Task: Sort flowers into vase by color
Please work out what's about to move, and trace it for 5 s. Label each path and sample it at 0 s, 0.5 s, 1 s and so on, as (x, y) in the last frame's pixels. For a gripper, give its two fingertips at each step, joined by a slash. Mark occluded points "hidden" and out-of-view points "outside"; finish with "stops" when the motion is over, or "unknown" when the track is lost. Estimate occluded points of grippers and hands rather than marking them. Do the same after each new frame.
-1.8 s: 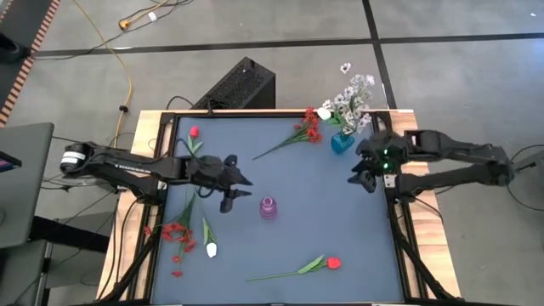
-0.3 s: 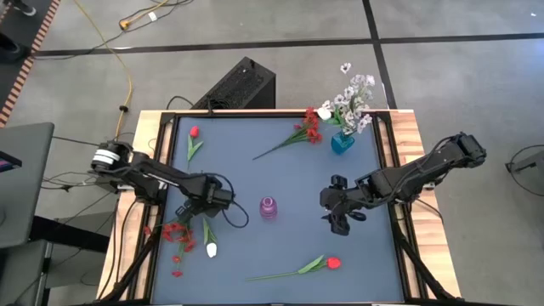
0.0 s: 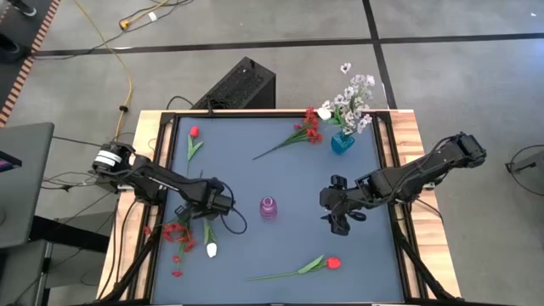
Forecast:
white tulip: (207, 226) (231, 220) (235, 195) (249, 190) (258, 183) (260, 172) (261, 170) (302, 167) (339, 153) (367, 138) (373, 125)
robot's left gripper: (201, 201)/(199, 203) (216, 200)/(216, 200) (252, 199)/(252, 200) (262, 195)/(262, 195) (264, 188)/(264, 188) (267, 177)/(267, 177) (266, 176)/(266, 176) (256, 167)/(257, 174) (250, 164)/(251, 172) stops
robot's right gripper: (322, 219)/(322, 204) (321, 219)/(322, 204) (292, 215)/(291, 197) (264, 201)/(265, 182) (262, 188)/(263, 171) (260, 180)/(261, 168) (259, 171)/(260, 169) (286, 173)/(286, 172) (335, 158)/(336, 157) (365, 139)/(366, 139) (380, 124)/(381, 124)

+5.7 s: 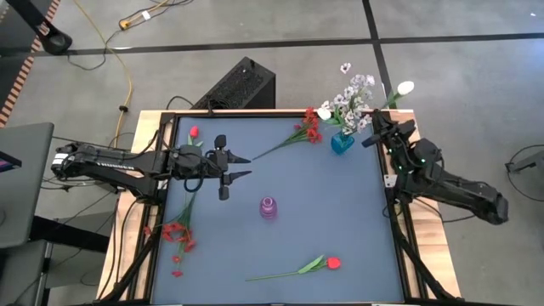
white tulip: (381, 107) (375, 107) (365, 107) (360, 114) (361, 122) stops
robot's left gripper: (251, 162)/(251, 171) (251, 162)/(251, 171) (251, 163)/(251, 172) (250, 165)/(251, 173) (250, 165)/(251, 173) (250, 165)/(251, 173) (246, 169)/(247, 177) (243, 153)/(245, 160) (261, 136)/(263, 141) (268, 145)/(270, 150) (272, 144)/(274, 149)
robot's right gripper: (374, 110)/(375, 110) (367, 111)/(367, 111) (359, 113)/(359, 112) (354, 116)/(356, 115) (353, 118)/(359, 116) (360, 128)/(371, 122) (363, 154)/(371, 147) (354, 180)/(359, 172) (334, 202)/(336, 192) (326, 216)/(328, 206) (327, 221)/(329, 209)

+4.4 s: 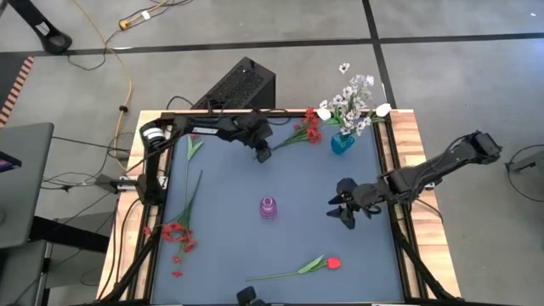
red flower bunch: (296, 135) (296, 135) (296, 135) (298, 143) (286, 131) (280, 136) (280, 148) (282, 165) (285, 179) (286, 176) (287, 174)
robot's left gripper: (267, 145)/(270, 150) (270, 141)/(272, 146) (266, 152)/(267, 158) (263, 156)/(263, 156) (252, 142)/(252, 142) (248, 147)/(248, 147) (253, 185)/(253, 185) (272, 200)/(272, 200) (273, 200)/(273, 200) (274, 199)/(274, 199) (269, 197)/(269, 197)
robot's right gripper: (327, 214)/(329, 204) (327, 221)/(329, 209) (327, 221)/(328, 209) (324, 222)/(326, 211) (325, 225)/(326, 213) (315, 221)/(316, 209) (294, 209)/(294, 195) (286, 208)/(287, 194) stops

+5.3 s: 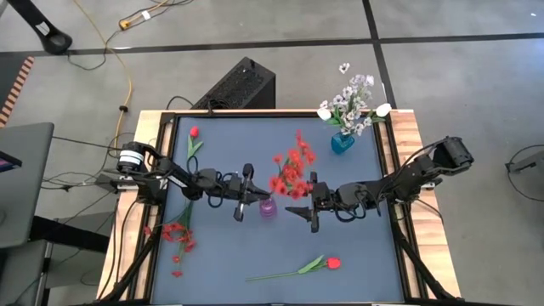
red flower bunch: (288, 173) (296, 176) (301, 178) (303, 179) (306, 180) (304, 176) (303, 173) (294, 171) (278, 180) stops
robot's left gripper: (270, 196)/(270, 196) (272, 199)/(272, 199) (273, 197)/(273, 199) (273, 197)/(272, 202) (272, 199)/(270, 204) (267, 192)/(265, 197) (255, 182)/(254, 187) (250, 180)/(249, 185) (249, 181)/(248, 186) (228, 178)/(228, 182) (213, 187)/(214, 190)
robot's right gripper: (285, 208)/(286, 194) (285, 208)/(286, 194) (285, 208)/(286, 194) (285, 208)/(286, 194) (285, 208)/(286, 194) (286, 209)/(286, 195) (281, 205)/(284, 191) (279, 199)/(282, 184) (288, 210)/(289, 196) (298, 224)/(298, 210) (303, 232)/(302, 216)

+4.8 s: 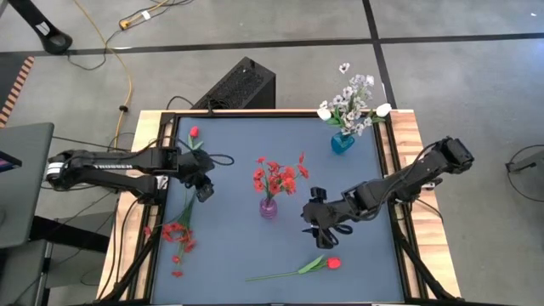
red flower bunch: (179, 227) (179, 227) (179, 227) (179, 227) (179, 226) (178, 218) (193, 208) (198, 223) (215, 246) (222, 252) (220, 250)
robot's left gripper: (211, 182)/(213, 185) (205, 181)/(207, 185) (196, 184)/(199, 188) (190, 193)/(194, 198) (190, 197)/(195, 203) (201, 200)/(201, 201) (232, 186)/(232, 186) (216, 213)/(216, 213) (238, 236)/(238, 236) (245, 230)/(245, 230) (242, 229)/(242, 229)
robot's right gripper: (302, 231)/(301, 216) (303, 234)/(301, 219) (302, 235)/(301, 219) (302, 235)/(301, 219) (301, 234)/(300, 218) (300, 234)/(298, 218) (297, 233)/(294, 217) (297, 240)/(291, 225) (294, 255)/(285, 242) (262, 243)/(258, 237) (250, 219)/(246, 217)

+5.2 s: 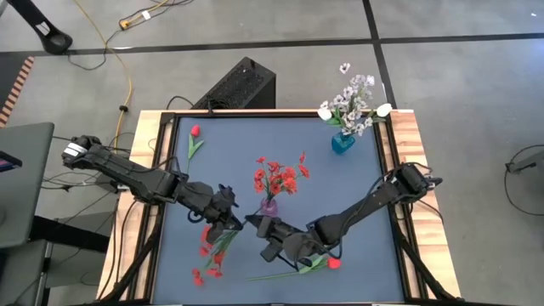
red flower bunch: (219, 249) (215, 249) (220, 265) (220, 275) (224, 281) (259, 205) (244, 202) (239, 197) (233, 197) (229, 200) (224, 200)
robot's left gripper: (242, 229)/(242, 229) (242, 229)/(241, 230) (239, 220)/(234, 229) (238, 205)/(235, 215) (236, 225)/(232, 232) (255, 225)/(253, 231) (265, 211)/(263, 222) (266, 201)/(264, 217) (266, 196)/(265, 210) (266, 204)/(266, 204) (260, 204)/(260, 204)
robot's right gripper: (250, 217)/(247, 216) (251, 218)/(250, 218) (254, 227)/(254, 227) (266, 237)/(265, 236) (263, 242)/(263, 240) (282, 213)/(281, 212) (271, 207)/(271, 205) (268, 204)/(268, 202) (267, 202)/(267, 200) (267, 203)/(267, 199) (264, 210)/(263, 200)

